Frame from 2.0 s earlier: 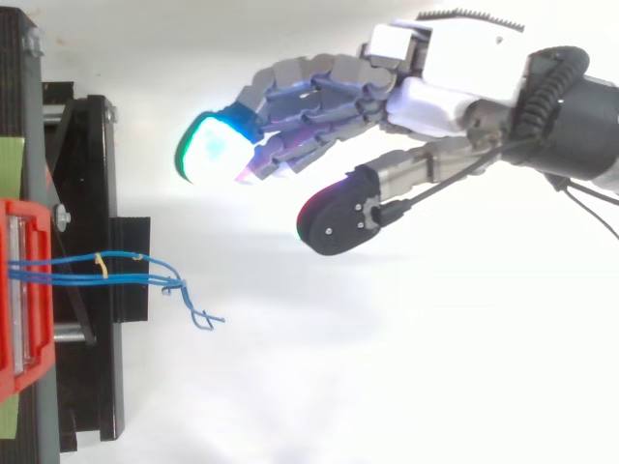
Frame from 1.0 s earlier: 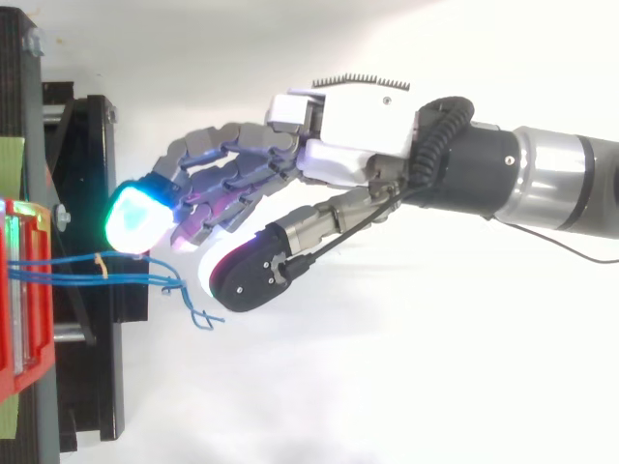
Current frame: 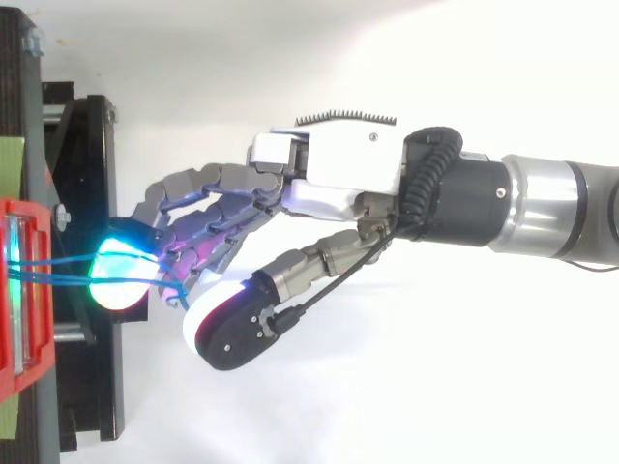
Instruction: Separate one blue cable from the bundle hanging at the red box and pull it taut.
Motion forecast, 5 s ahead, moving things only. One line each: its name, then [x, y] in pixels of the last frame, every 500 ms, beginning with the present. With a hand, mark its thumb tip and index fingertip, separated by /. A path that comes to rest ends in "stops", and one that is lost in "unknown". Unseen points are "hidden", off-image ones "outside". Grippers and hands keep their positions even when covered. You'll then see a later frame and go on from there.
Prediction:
blue cable: [133, 254] [156, 257] [176, 257] [187, 244] [184, 243] [175, 251] [170, 251] [178, 252] stops
blue cable: [130, 279] [153, 281] [174, 280] [184, 268] [179, 268] [170, 277] [164, 280] [172, 283] [174, 298] [174, 316] [174, 318]
blue cable: [110, 282] [127, 287] [142, 289] [153, 280] [151, 281] [147, 289] [144, 292] [145, 299] [130, 319] [111, 342] [112, 345]
five-fingered robot hand: [194, 345]/[112, 303] [192, 341]/[136, 311] [189, 330]/[156, 315] [182, 291]/[161, 308] [178, 290]/[161, 306] [181, 313]/[160, 310] [194, 334]/[163, 310] [200, 328]/[171, 311] [204, 335]/[177, 311] [209, 348]/[182, 311] [194, 305]/[181, 310]

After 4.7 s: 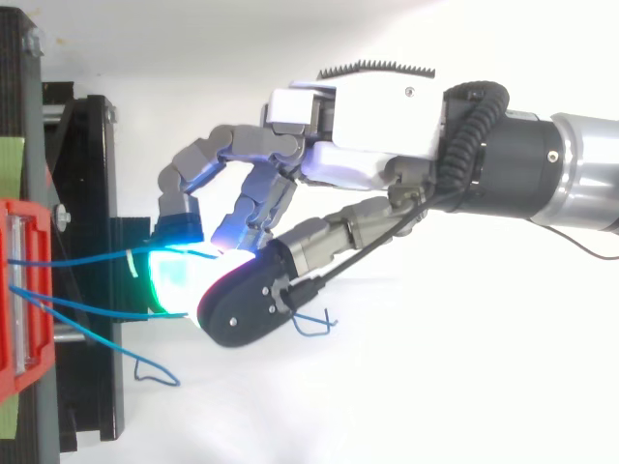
blue cable: [182, 251] [183, 251] [183, 250] [186, 249] [190, 248] [190, 248] [188, 246] [184, 236] [180, 219] [175, 207] [177, 219]
blue cable: [174, 315] [174, 320] [174, 324] [176, 326] [178, 326] [176, 329] [174, 329] [172, 321] [169, 308] [166, 297] [169, 300]
blue cable: [112, 345] [112, 345] [111, 345] [111, 346] [110, 347] [110, 347] [110, 347] [110, 345] [110, 341] [111, 335] [112, 331]
five-fingered robot hand: [198, 323]/[181, 310] [191, 293]/[181, 310] [183, 263]/[181, 310] [178, 256]/[181, 308] [176, 265]/[181, 306] [163, 274]/[177, 304] [173, 267]/[177, 302] [170, 260]/[172, 285] [164, 248]/[168, 262] [159, 245]/[162, 245] [159, 264]/[162, 252]

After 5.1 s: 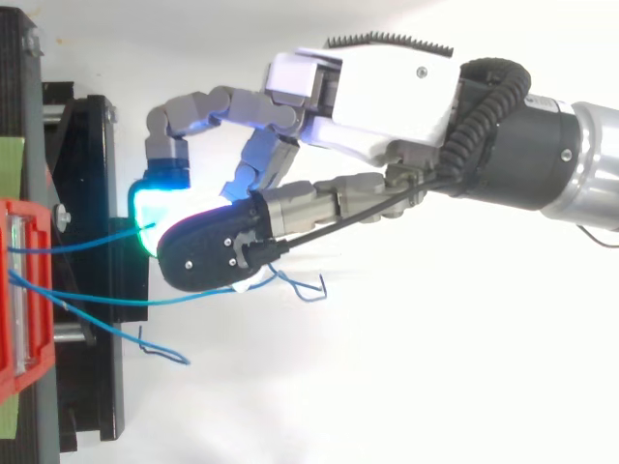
blue cable: [178, 222] [182, 233] [182, 235] [181, 238] [179, 242] [176, 246] [175, 247] [174, 248] [178, 249] [187, 252] [193, 254]
blue cable: [170, 301] [172, 306] [172, 306] [171, 307] [168, 307] [164, 307] [164, 307] [164, 308] [168, 306] [178, 303] [186, 305]
blue cable: [112, 330] [110, 331] [110, 331] [110, 331] [110, 331] [110, 331] [110, 330] [110, 330] [110, 333] [110, 339] [110, 343]
five-fingered robot hand: [159, 266]/[163, 254] [167, 281]/[177, 266] [164, 276]/[176, 270] [162, 275]/[176, 274] [170, 291]/[177, 277] [178, 307]/[177, 279] [166, 284]/[176, 278] [160, 270]/[175, 276] [158, 265]/[174, 281] [162, 256]/[176, 292] [174, 254]/[186, 298]

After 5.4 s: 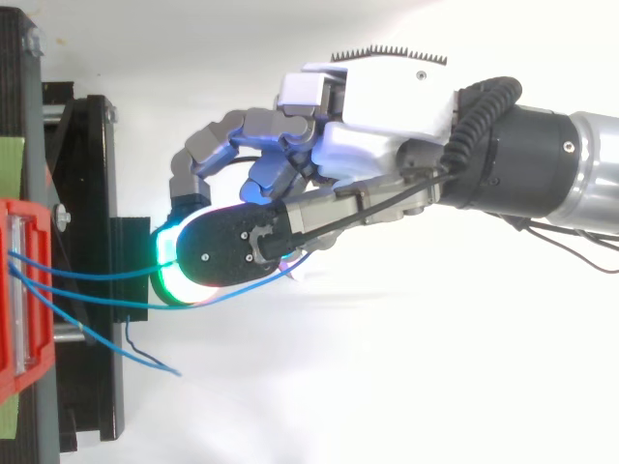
blue cable: [193, 255] [190, 269] [185, 254] [180, 232] [181, 214] [175, 197] [166, 182] [170, 191] [170, 202] stops
blue cable: [186, 306] [184, 311] [184, 310] [184, 308] [184, 288] [182, 275] [180, 266] stops
blue cable: [109, 344] [108, 350] [108, 343] [110, 333] [109, 324] [110, 318] [112, 314] [116, 308] stops
five-fingered robot hand: [176, 255]/[187, 300] [182, 276]/[183, 304] [189, 287]/[183, 304] [195, 295]/[184, 301] [192, 271]/[182, 273] [173, 224]/[169, 245] [152, 179]/[155, 221] [151, 198]/[157, 230] [151, 214]/[159, 243] [152, 214]/[161, 243] [153, 214]/[163, 244]

